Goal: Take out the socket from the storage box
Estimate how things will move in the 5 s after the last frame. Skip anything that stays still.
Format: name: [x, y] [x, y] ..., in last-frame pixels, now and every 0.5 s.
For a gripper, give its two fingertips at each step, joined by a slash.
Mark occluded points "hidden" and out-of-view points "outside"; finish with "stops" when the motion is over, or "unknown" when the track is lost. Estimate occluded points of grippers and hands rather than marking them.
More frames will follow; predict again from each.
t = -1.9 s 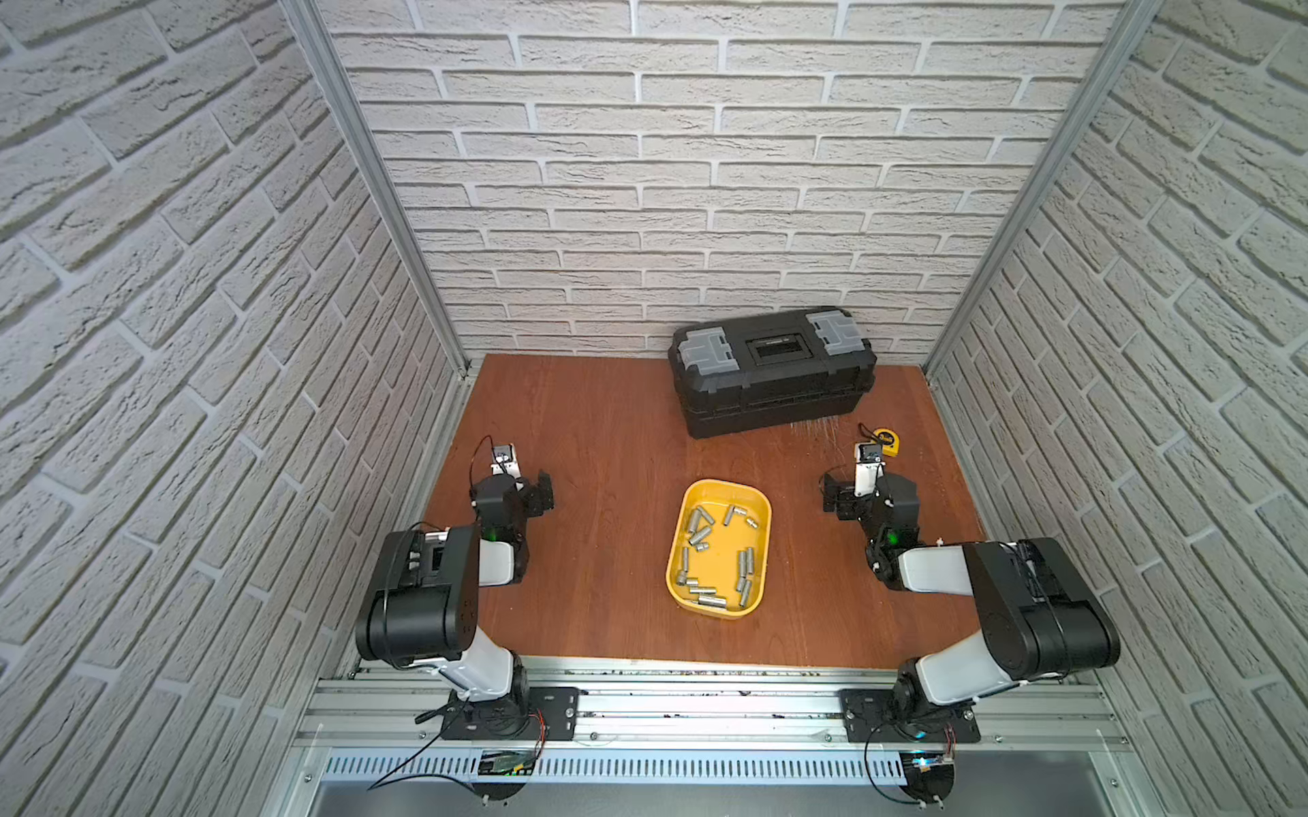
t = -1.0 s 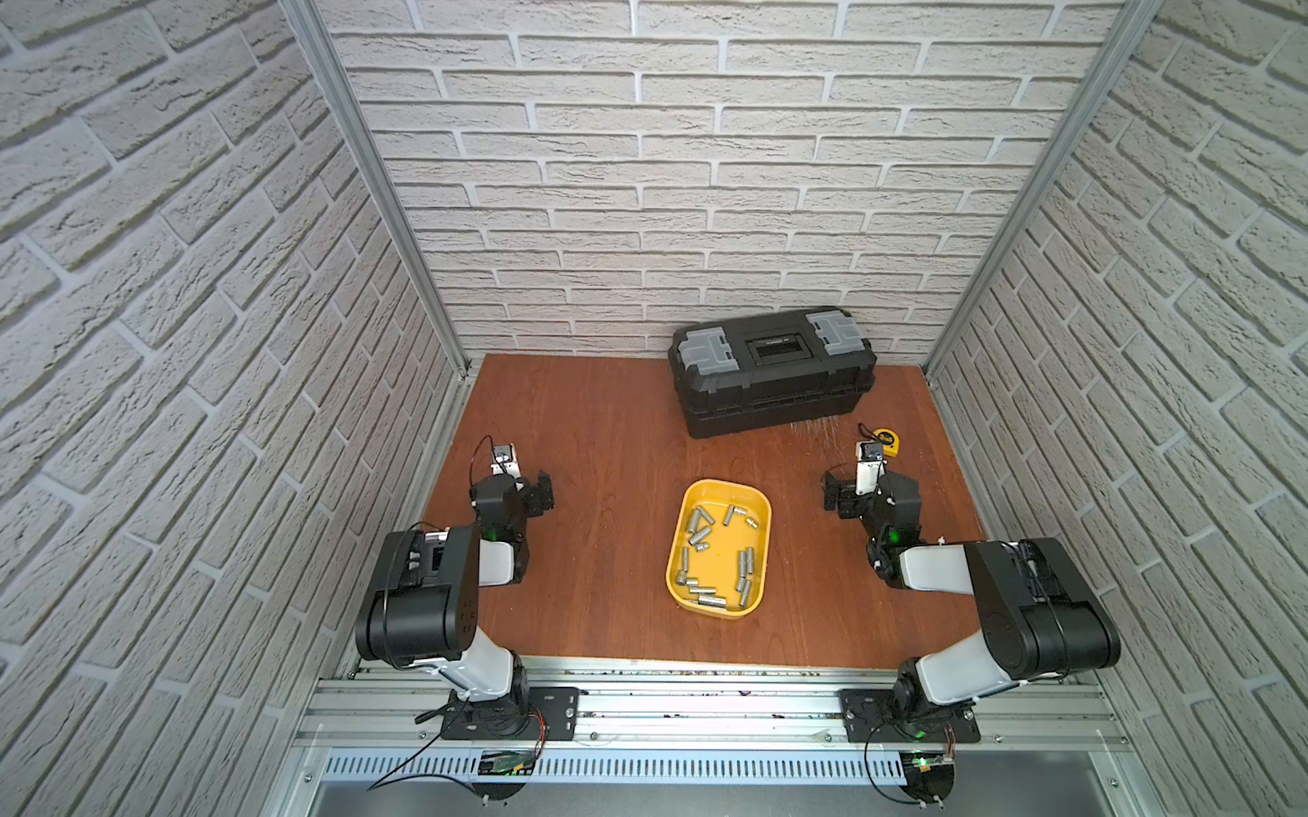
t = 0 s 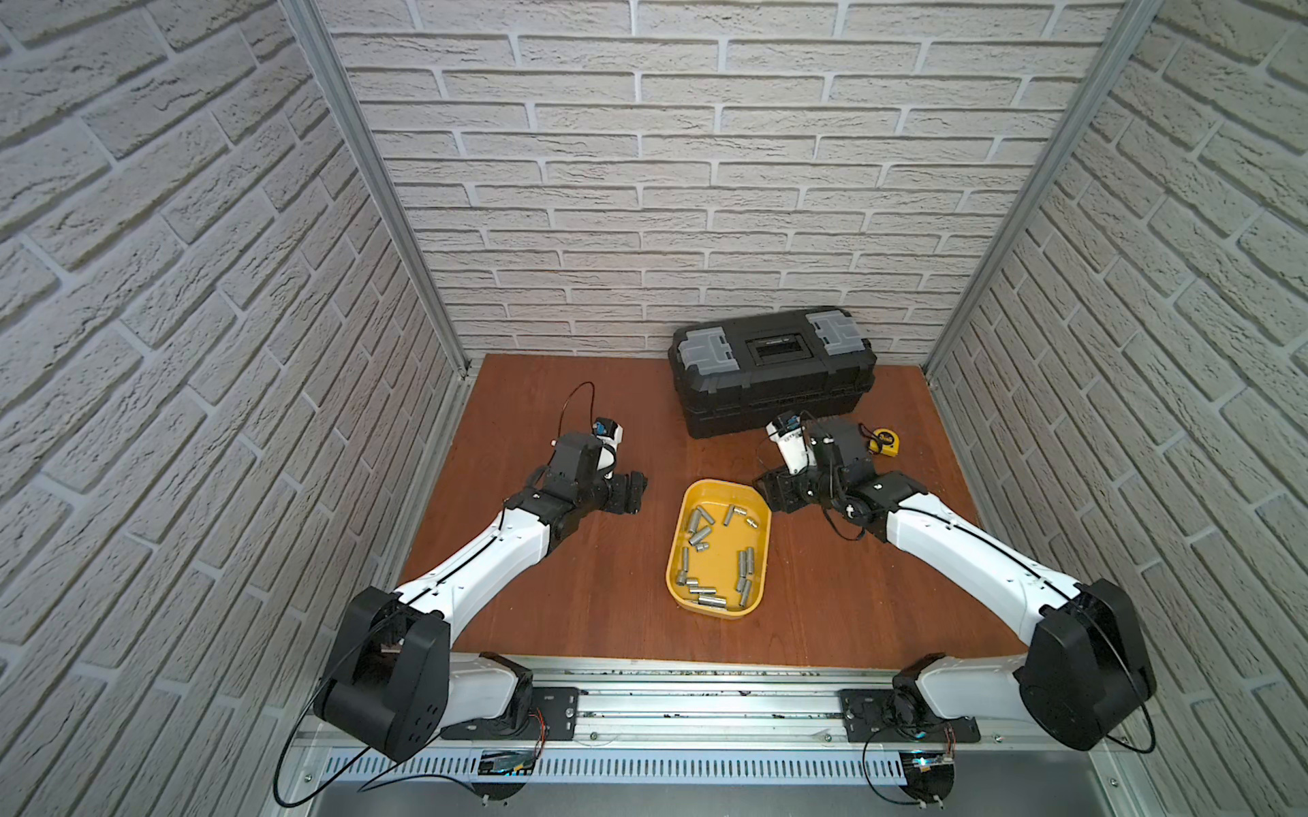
yellow storage box: [719, 547] [719, 547] [719, 547] [719, 547] [715, 547] [703, 541] stops
slim metal socket: [705, 515] [705, 515] [705, 515] hidden hidden hidden hidden hidden hidden hidden [768, 521]
slim metal socket: [730, 515] [730, 515] hidden hidden hidden [710, 506] [692, 505] stops
long metal socket: [742, 562] [742, 562] [742, 562] [742, 562] [737, 561] [725, 553] [717, 548] stops
long metal socket: [750, 560] [750, 560] [750, 560] [750, 560] [747, 557] [733, 551] [725, 545] stops
thick metal socket: [701, 535] [701, 535] [701, 535] [701, 535] [696, 535] [682, 531] [672, 529] stops
left gripper: [634, 509]/[640, 478] [656, 535]/[662, 507] [674, 543]/[679, 515] [676, 545]/[680, 522] [672, 541]/[676, 529] [664, 541]/[668, 529] [654, 545]/[658, 532] [654, 527]/[658, 509] [644, 527]/[648, 507] [644, 527]/[648, 507] [660, 521]/[674, 521]
right gripper: [773, 509]/[758, 482] [732, 521]/[719, 498] [717, 529]/[707, 509] [710, 527]/[702, 512] [711, 522]/[705, 514] [734, 507]/[728, 501] [770, 515]/[762, 514] [775, 529]/[766, 529] [775, 527]/[764, 527] [777, 527]/[762, 529] [787, 509]/[771, 511]

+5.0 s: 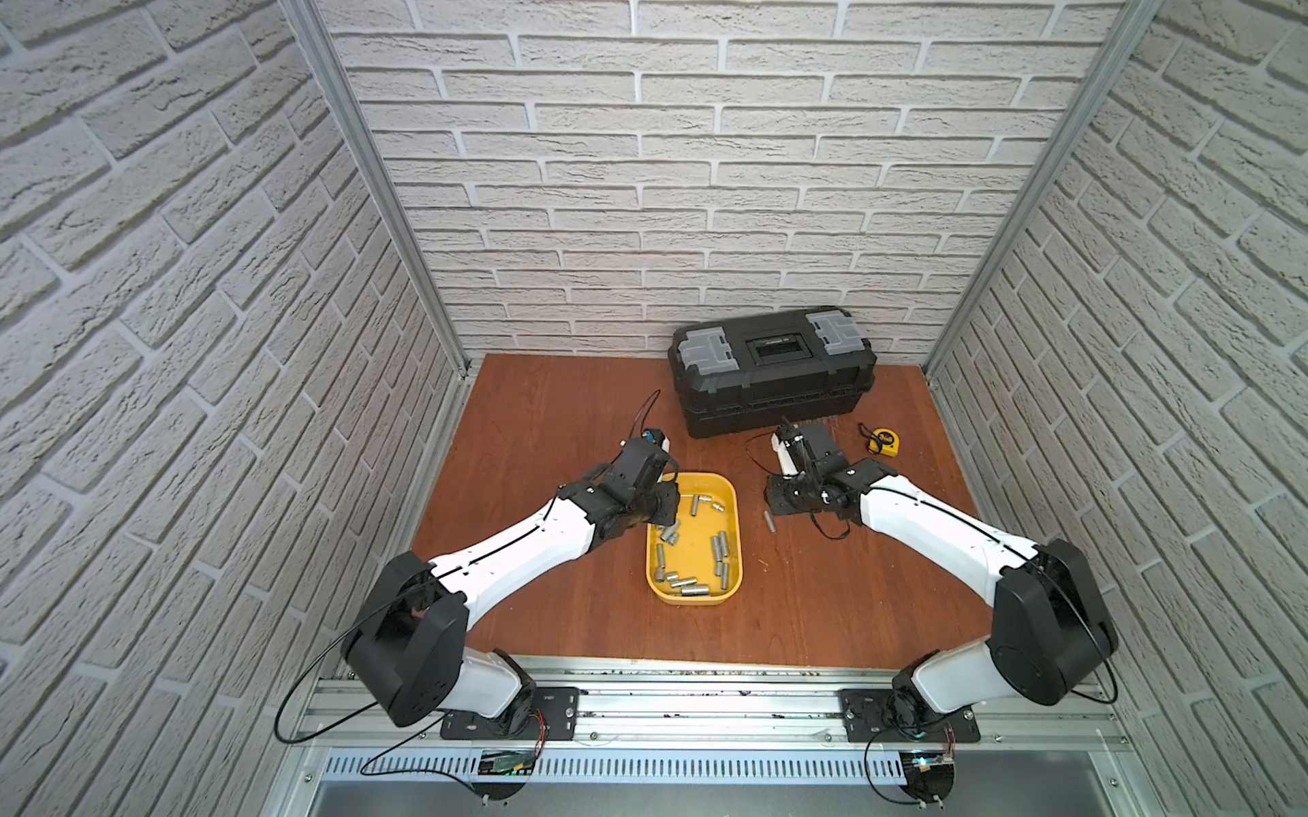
slim metal socket: [695, 504] hidden hidden hidden hidden hidden hidden hidden [609, 521] stops
left gripper: [660, 521]/[674, 521] [685, 523]/[703, 525] [692, 520]/[708, 522] [694, 515]/[705, 517] [691, 508]/[702, 510] [627, 510]/[637, 510] [608, 524]/[618, 524] [604, 527]/[620, 527] [603, 522]/[623, 522] [599, 518]/[619, 517] [592, 513]/[612, 512]
right gripper: [787, 509]/[771, 511] [793, 509]/[777, 511] [799, 513]/[783, 515] [801, 515]/[785, 517] [801, 515]/[785, 517] [801, 515]/[785, 517] [801, 515]/[785, 517] [801, 515]/[785, 517] [801, 515]/[785, 517] [779, 525]/[763, 528] [743, 541]/[727, 546]

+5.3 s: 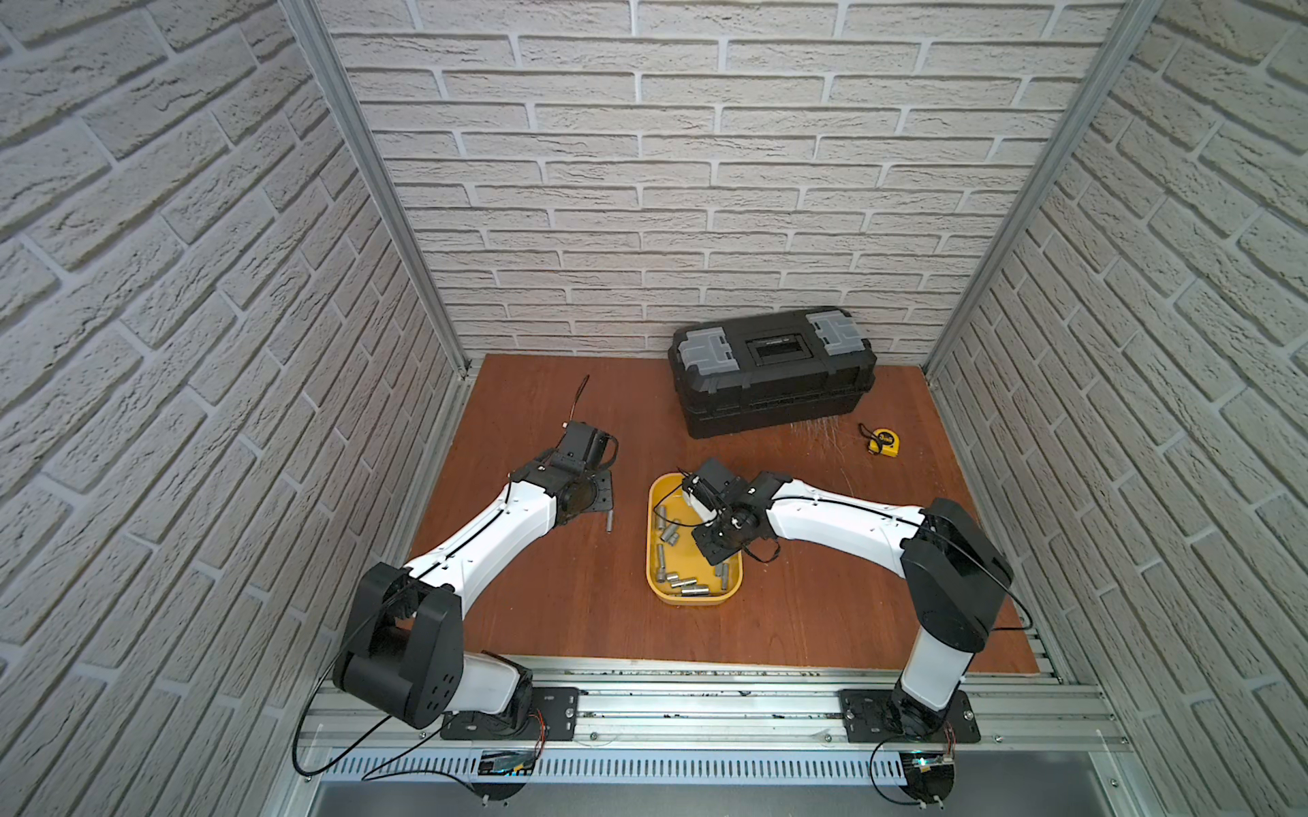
right gripper: [721, 551]/[705, 558] [719, 551]/[703, 558] [717, 552]/[701, 558] [715, 554]/[699, 560] [710, 555]/[697, 562] [707, 550]/[696, 555] [735, 531]/[725, 534] [790, 512]/[780, 514] stops

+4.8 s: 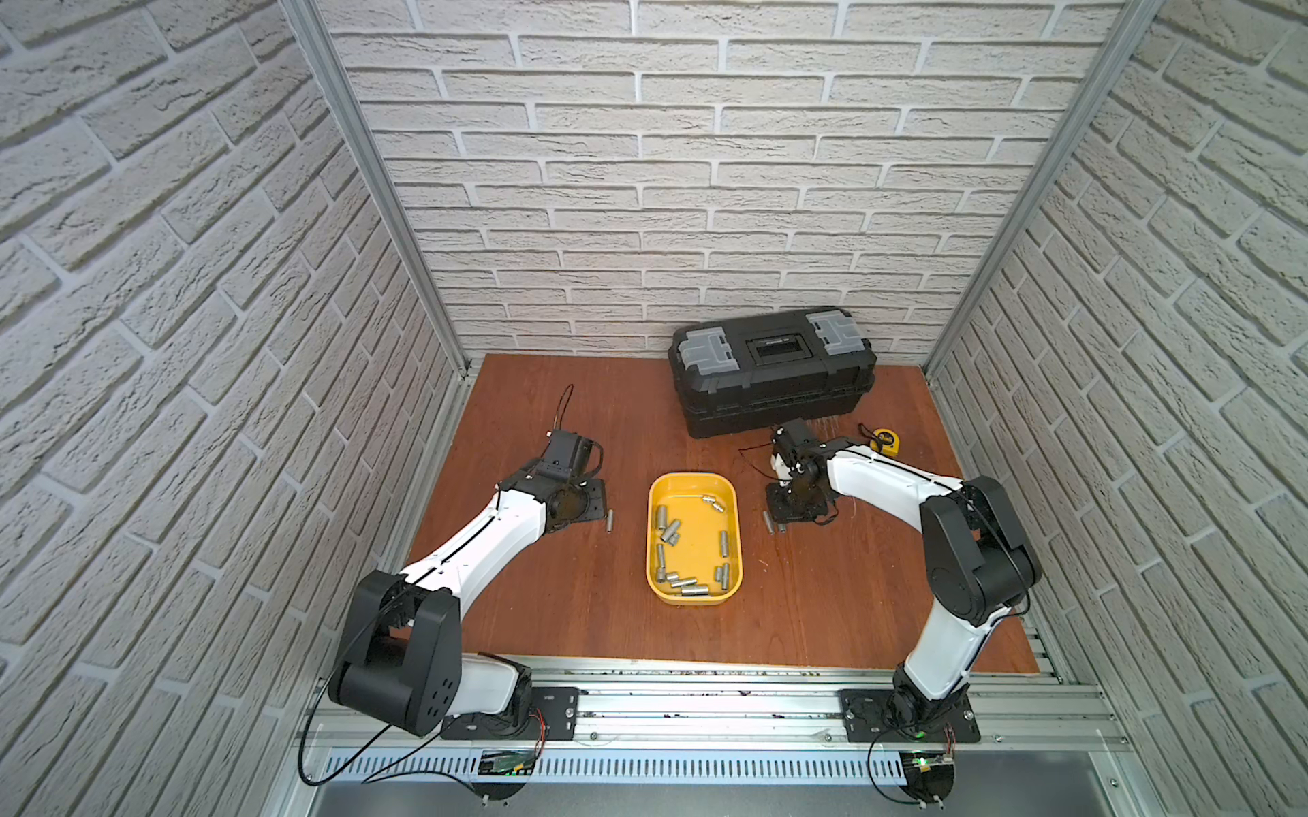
left gripper: [582, 519]/[601, 517] [641, 515]/[660, 517] [690, 521]/[709, 527] [708, 538]/[726, 544] [710, 544]/[727, 550] [706, 546]/[723, 552] [703, 551]/[719, 558] [705, 562]/[726, 549] [705, 556]/[721, 545] [709, 550]/[717, 542] [696, 533]/[706, 526]
right gripper: [789, 519]/[773, 521] [794, 505]/[778, 507] [802, 499]/[786, 502] [813, 508]/[797, 510] [813, 511]/[797, 513] stops

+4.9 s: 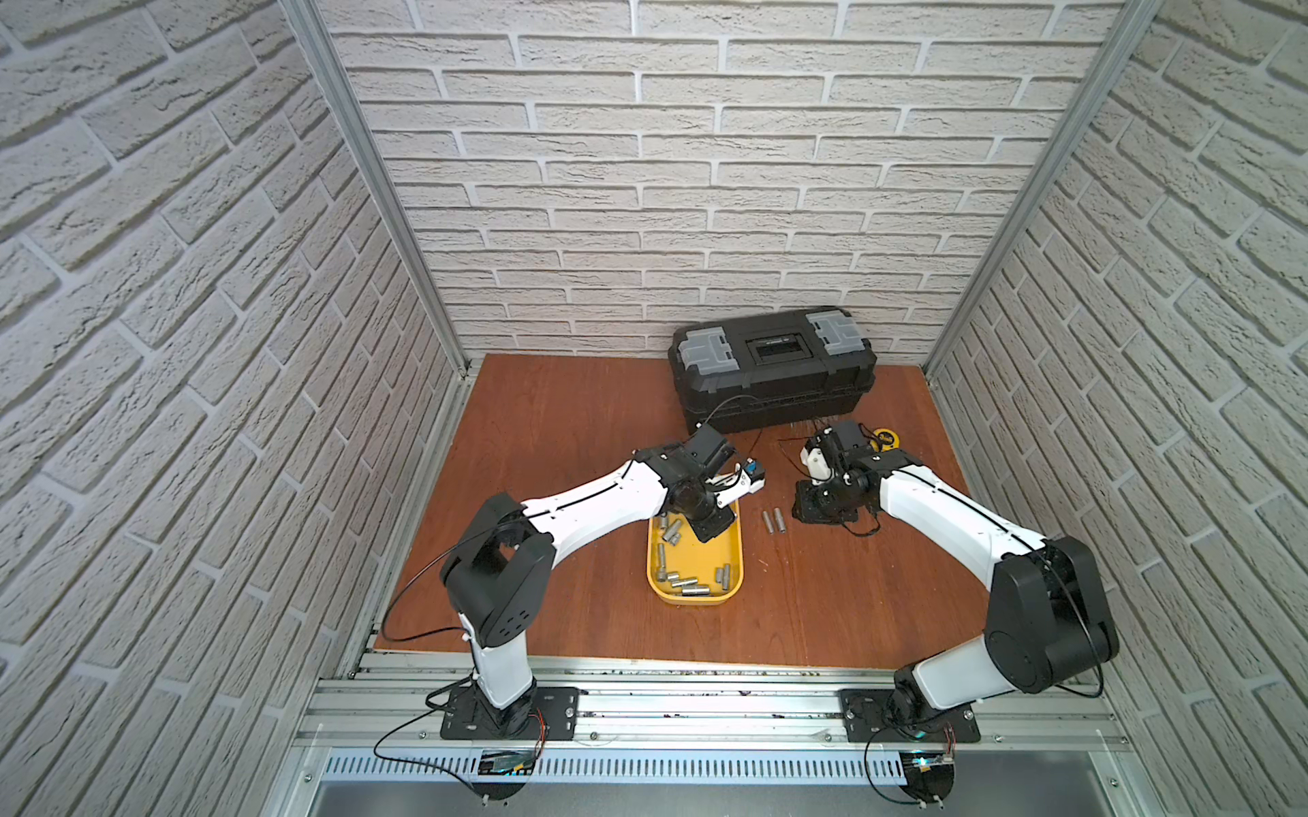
left gripper: [707, 535]/[717, 527] [650, 523]/[660, 520] [619, 520]/[629, 520] [617, 525]/[628, 525] [615, 524]/[632, 524] [614, 515]/[630, 515] [596, 498]/[614, 497] [579, 518]/[597, 514] stops
right gripper: [813, 519]/[797, 521] [813, 519]/[797, 521] [813, 519]/[797, 521] [813, 521]/[797, 521] [813, 521]/[797, 521] [810, 520]/[794, 520] [759, 504]/[742, 508] [702, 526]/[688, 532] [683, 535]/[668, 539] stops

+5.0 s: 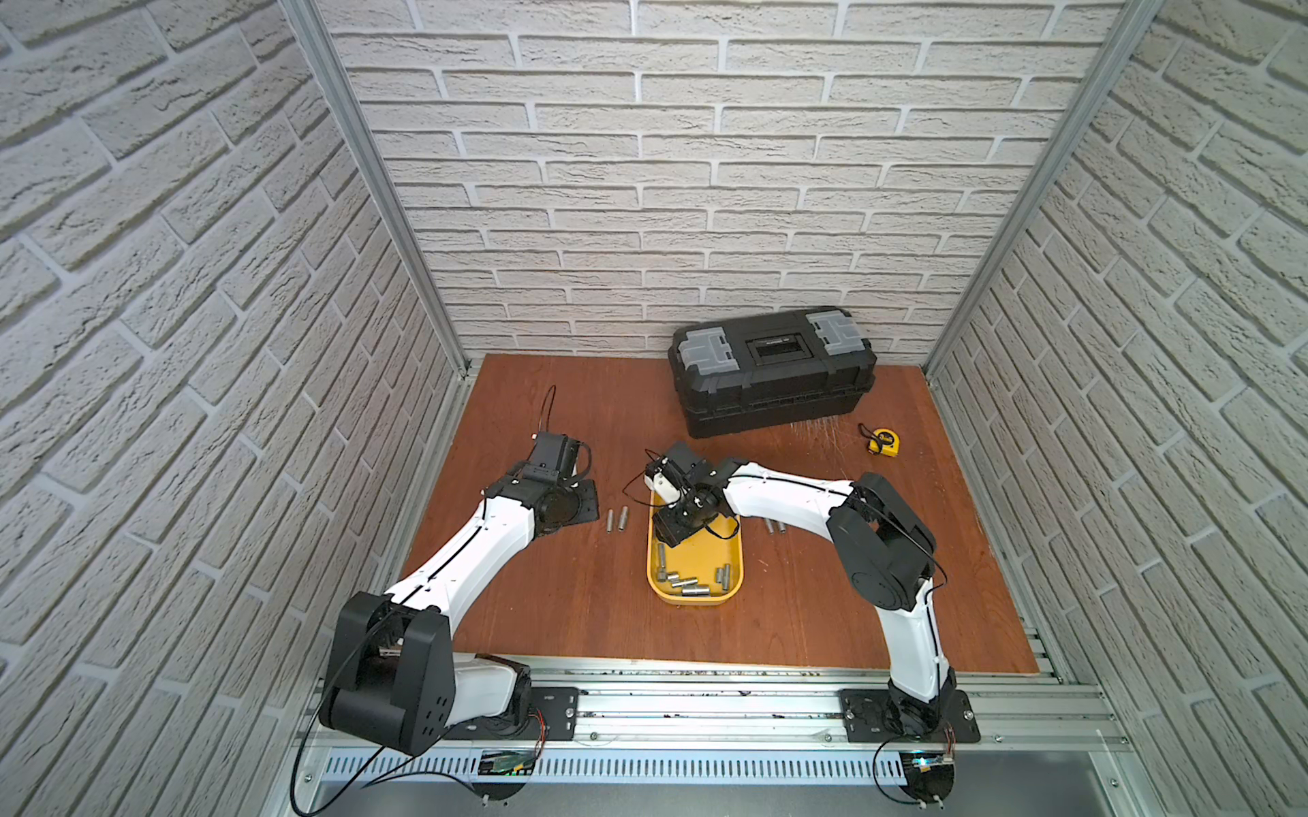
left gripper: [576, 521]/[595, 517] [576, 521]/[595, 517] [576, 521]/[595, 517] [576, 521]/[595, 517] [577, 521]/[596, 517] [583, 521]/[602, 517] [586, 521]/[605, 517] [590, 519]/[608, 517] [616, 513]/[634, 513] [648, 506]/[666, 509] [669, 513]/[687, 517]
right gripper: [679, 535]/[662, 539] [679, 535]/[664, 539] [677, 536]/[667, 540] [688, 530]/[677, 534] [728, 504]/[718, 507] [794, 515]/[784, 512] [806, 522]/[797, 516] [805, 525]/[794, 515] [807, 518]/[795, 508] stops

